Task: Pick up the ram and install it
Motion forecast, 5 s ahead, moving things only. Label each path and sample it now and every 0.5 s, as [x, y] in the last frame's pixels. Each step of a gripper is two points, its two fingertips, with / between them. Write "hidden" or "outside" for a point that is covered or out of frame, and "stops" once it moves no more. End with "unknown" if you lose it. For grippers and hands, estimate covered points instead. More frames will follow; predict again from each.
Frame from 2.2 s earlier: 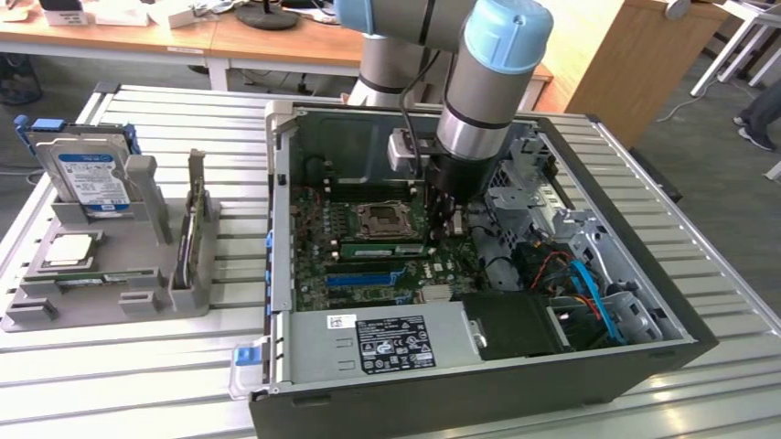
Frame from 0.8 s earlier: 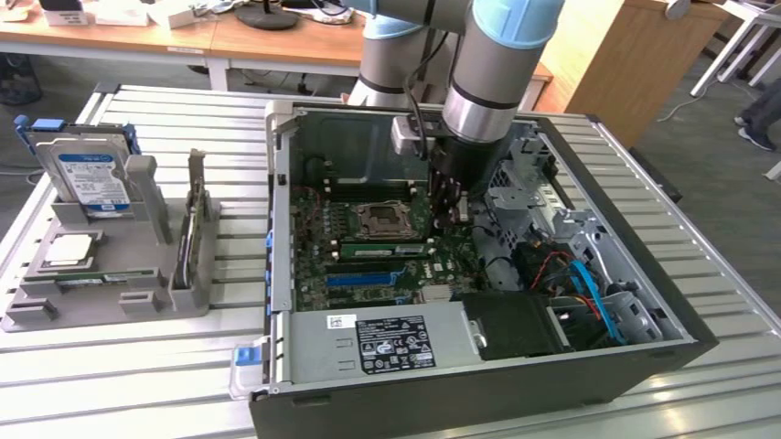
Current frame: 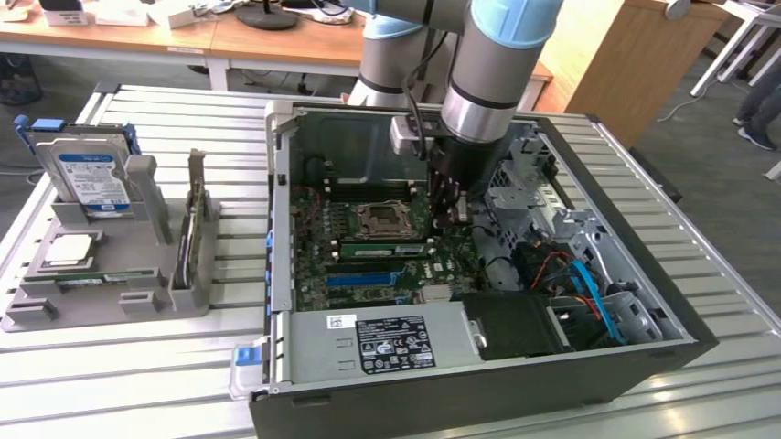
black robot gripper: [438, 229]/[438, 226] [434, 228]/[434, 225] [427, 228]/[427, 224] [420, 228]/[420, 224] [413, 228]/[413, 224] [405, 228]/[405, 224] [398, 228]/[398, 224] [392, 228]/[392, 225] [384, 229]/[384, 226] [380, 230]/[380, 226] [375, 230]/[375, 227]

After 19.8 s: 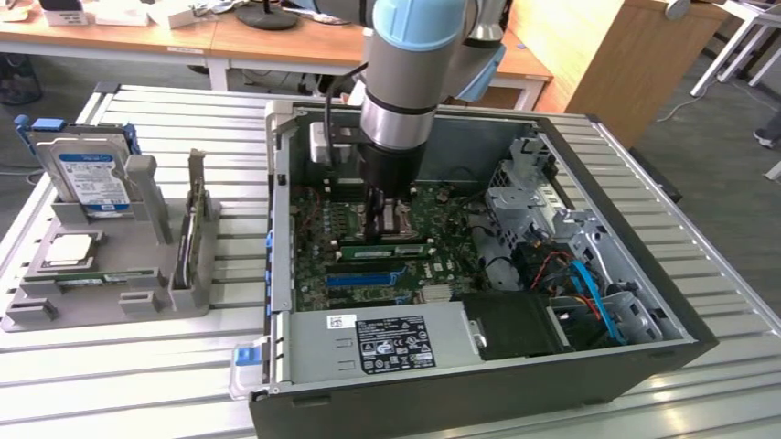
black robot gripper: [372, 241]/[372, 238] [373, 237]/[373, 233] [373, 234]/[373, 230] [376, 231]/[376, 228] [383, 231]/[383, 227] [390, 230]/[390, 226] [396, 229]/[396, 226] stops

